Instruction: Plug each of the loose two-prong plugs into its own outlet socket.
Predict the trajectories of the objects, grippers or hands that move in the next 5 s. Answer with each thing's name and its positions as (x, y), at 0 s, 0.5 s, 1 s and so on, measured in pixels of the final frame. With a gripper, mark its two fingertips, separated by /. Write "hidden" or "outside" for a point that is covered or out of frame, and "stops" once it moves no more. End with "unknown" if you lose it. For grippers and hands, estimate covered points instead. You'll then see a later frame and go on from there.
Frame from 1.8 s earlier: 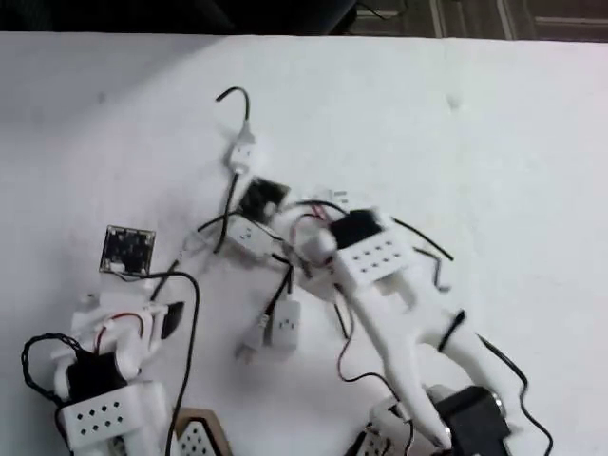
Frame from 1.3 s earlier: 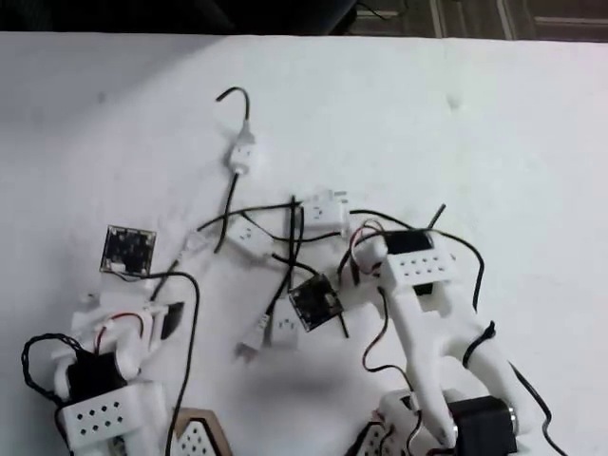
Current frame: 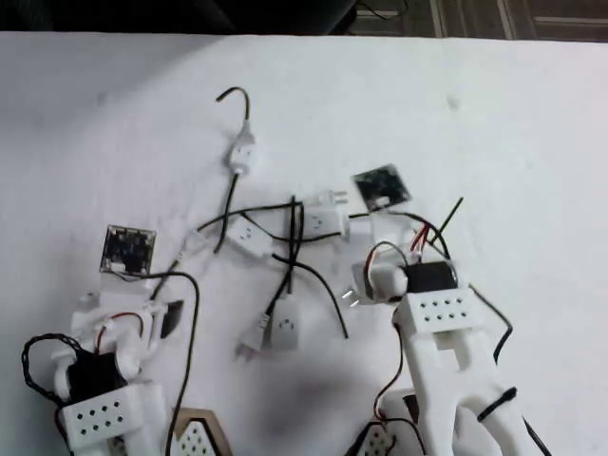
white two-prong plug with black cord: (371, 287) (366, 286) (361, 282) (360, 284) (364, 277) (367, 270) (379, 276) (390, 280) (390, 280) (389, 282) (387, 285)
right gripper: (370, 276)/(383, 284) (368, 276)/(382, 282) (362, 273)/(376, 279) (361, 276)/(374, 279) (362, 276)/(374, 272) (363, 276)/(374, 264) (376, 278)/(390, 266) (389, 279)/(404, 267) (390, 274)/(410, 263) (387, 274)/(411, 265) (381, 287)/(399, 276)

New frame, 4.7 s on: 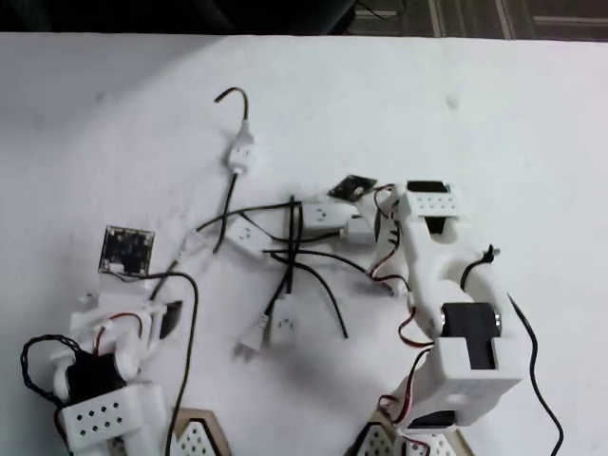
white two-prong plug with black cord: (388, 283) (387, 287) (379, 276) (353, 257) (328, 275) (303, 293) (311, 293) (342, 280) (369, 267) (386, 257) (395, 255)
white two-prong plug with black cord: (255, 333) (255, 333) (255, 333) (255, 333) (255, 333) (255, 333) (255, 333) (255, 333) (255, 333) (255, 333) (243, 328)
left gripper: (157, 302)/(181, 302) (157, 302)/(181, 302) (152, 294)/(177, 293) (139, 261)/(173, 257) (169, 258)/(216, 271) (198, 255)/(259, 285) (195, 252)/(257, 279) (171, 249)/(225, 259) (171, 237)/(220, 241) (209, 221)/(253, 230) (226, 219)/(263, 227)
right gripper: (383, 281)/(407, 271) (379, 292)/(393, 279) (369, 280)/(384, 268) (335, 261)/(354, 250) (309, 278)/(328, 268) (284, 295)/(303, 285) (290, 290)/(310, 282) (316, 270)/(339, 265) (343, 254)/(366, 253) (365, 246)/(386, 248) (375, 243)/(396, 247)

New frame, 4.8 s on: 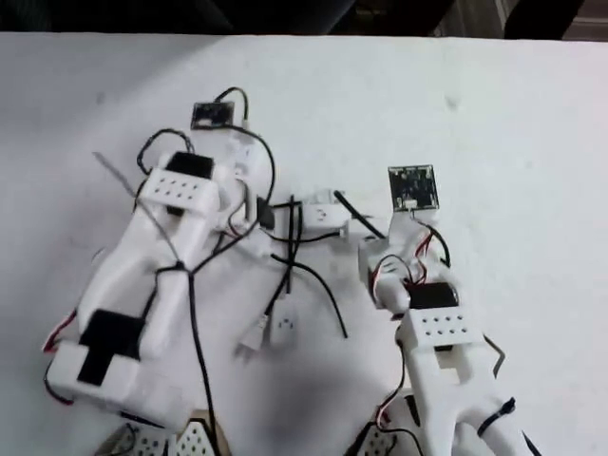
white outlet socket with curved black cord: (251, 238) (231, 231) (211, 225) (202, 223) (217, 250) (239, 282) (250, 283) (249, 280) (254, 284) (277, 302) (282, 306)
white outlet socket with straight black cord: (285, 320) (260, 327) (235, 335) (215, 338) (209, 336) (209, 336) (209, 336) (209, 336) (210, 337) (228, 348) (233, 351)
white two-prong plug with black cord: (255, 333) (226, 319) (198, 305) (181, 296) hidden hidden hidden hidden hidden hidden hidden
left gripper: (231, 219)/(272, 227) (220, 219)/(249, 227) (208, 220)/(226, 226) (196, 222)/(207, 229) (193, 245)/(203, 255) (207, 287)/(218, 297) (220, 302)/(232, 313) (217, 288)/(227, 297) (222, 289)/(232, 299) (247, 306)/(262, 317) (250, 306)/(266, 319)

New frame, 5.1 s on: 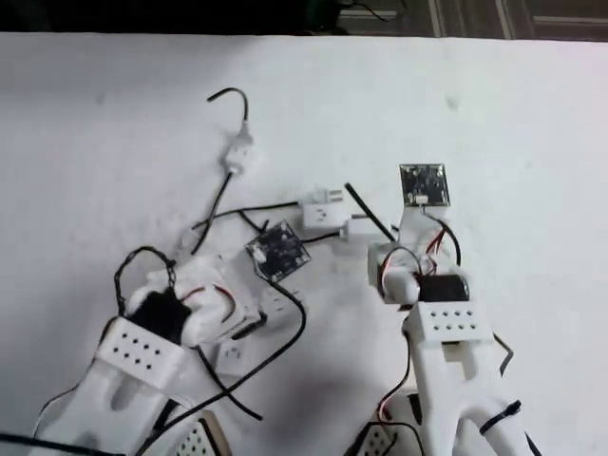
white two-prong plug with black cord: (404, 257) (355, 272) (303, 287) (298, 290) (304, 284) (307, 282) (303, 283) (310, 295) (299, 301) stops
white outlet socket with curved black cord: (282, 306) (282, 306) (282, 306) (282, 306) (282, 306) (282, 306) (281, 307) (283, 311) (279, 320) (281, 320) (291, 320)
white outlet socket with straight black cord: (233, 351) (233, 351) (233, 351) (233, 351) (233, 351) (233, 351) (233, 351) (236, 352) (231, 363) stops
left gripper: (250, 305)/(265, 318) (199, 290)/(213, 301) (191, 298)/(204, 310) stops
right gripper: (385, 248)/(406, 251) (338, 269)/(358, 265) (288, 286)/(306, 277) (284, 292)/(301, 282) (290, 287)/(308, 280) (293, 284)/(312, 279) (289, 282)/(309, 279) (295, 291)/(315, 288) (285, 297)/(305, 293) (282, 300)/(300, 292) (285, 304)/(300, 292)

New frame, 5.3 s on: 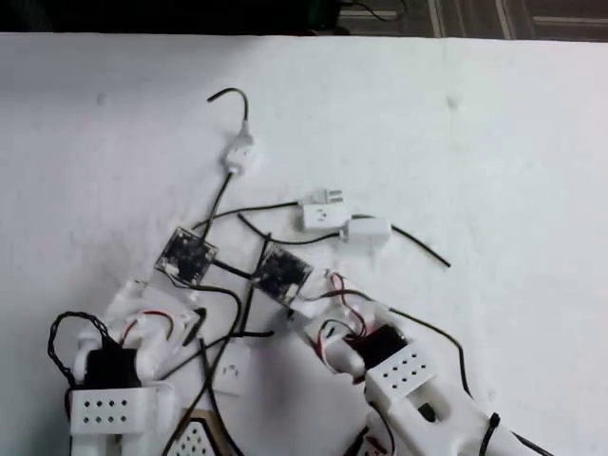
white two-prong plug with black cord: (296, 298) (311, 297) (315, 288) (316, 291) (317, 295) (318, 298) (313, 294) (307, 290) (318, 275) (364, 252) (414, 245)
white outlet socket with straight black cord: (231, 367) (231, 367) (231, 367) (231, 367) (231, 367) (231, 367) (229, 375) (226, 383) (225, 388) stops
white two-prong plug with black cord: (194, 320) (193, 320) (193, 320) (193, 320) (193, 320) (193, 320) (189, 326) (185, 333) stops
left gripper: (191, 299)/(204, 311) (191, 299)/(204, 311) (191, 299)/(204, 311) (191, 299)/(204, 311) (191, 299)/(204, 311) (191, 299)/(204, 311) (191, 299)/(204, 311) (191, 299)/(204, 311) (189, 298)/(203, 310) (193, 297)/(208, 308) (223, 307)/(239, 320)
right gripper: (287, 306)/(300, 292) (295, 293)/(314, 288) (299, 282)/(321, 277) (301, 285)/(323, 281) (302, 288)/(326, 284) (303, 292)/(328, 287) (297, 289)/(319, 281) (291, 286)/(309, 274) (301, 271)/(320, 261) (350, 243)/(372, 244) (405, 230)/(427, 240)

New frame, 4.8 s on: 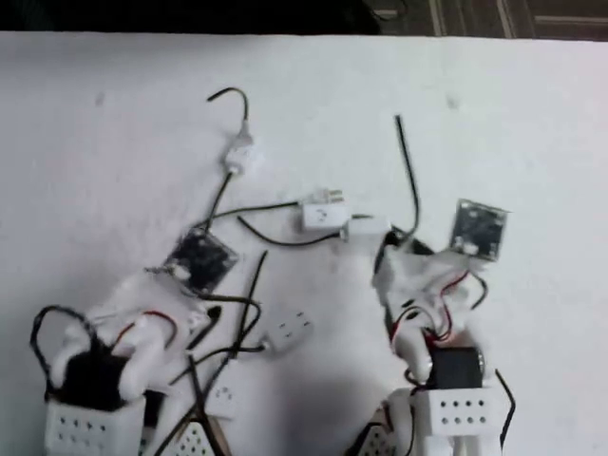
white two-prong plug with black cord: (400, 247) (436, 243) (436, 243) (436, 243) (394, 252) (342, 263) (306, 256) (286, 247) (270, 244) (267, 248) (264, 252)
white outlet socket with curved black cord: (288, 329) (288, 329) (278, 305) (269, 282) (266, 277) stops
white two-prong plug with black cord: (182, 336) hidden hidden hidden hidden (181, 319) stops
left gripper: (202, 295)/(219, 309) (254, 324)/(268, 337) (260, 302)/(273, 314) (267, 281)/(278, 291) (233, 272)/(245, 280) (189, 266)/(202, 271) (169, 278)/(182, 281) (163, 285)/(176, 287) (158, 281)/(171, 283) (162, 257)/(186, 259) (167, 234)/(202, 236)
right gripper: (392, 232)/(413, 240) (425, 227)/(447, 239) (425, 227)/(447, 239) (425, 227)/(447, 239) (380, 239)/(401, 244) (324, 253)/(345, 250) (290, 252)/(308, 245) (273, 248)/(289, 239) (258, 248)/(274, 237) (251, 247)/(269, 238) (243, 247)/(264, 238)

